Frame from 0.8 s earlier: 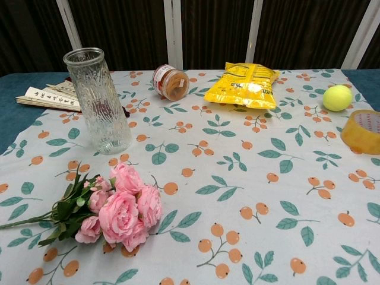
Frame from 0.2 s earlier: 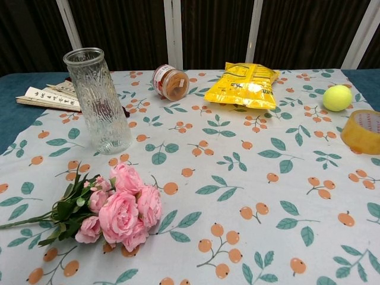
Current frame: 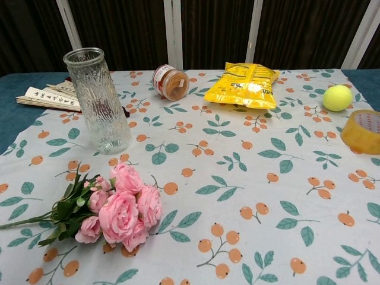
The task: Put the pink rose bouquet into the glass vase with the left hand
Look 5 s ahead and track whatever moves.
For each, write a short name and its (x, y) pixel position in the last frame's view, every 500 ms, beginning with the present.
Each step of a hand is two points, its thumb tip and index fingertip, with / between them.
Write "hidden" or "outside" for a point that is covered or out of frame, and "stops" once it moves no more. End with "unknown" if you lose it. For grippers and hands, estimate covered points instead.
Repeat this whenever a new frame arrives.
pink rose bouquet: (100, 209) (100, 209) (100, 209) (100, 208) (108, 184) (115, 113) (107, 22) (86, 0) (33, 0) (44, 0) (71, 0)
left robot hand: outside (0, 217)/(31, 137) (54, 245)/(91, 163) (87, 239)/(112, 169) (103, 211)/(122, 151) (124, 132)/(136, 82) (142, 43)/(145, 0) outside outside outside outside

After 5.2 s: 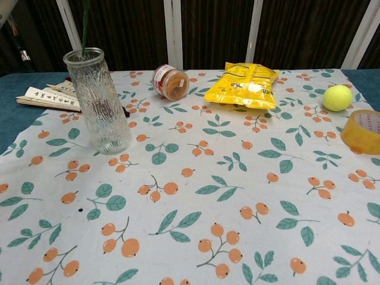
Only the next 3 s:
pink rose bouquet: (87, 0) (94, 0) (87, 3) (93, 15) (65, 30) (60, 33) (60, 33)
left robot hand: outside outside outside (83, 21)/(80, 1) (31, 40)/(28, 12) outside outside

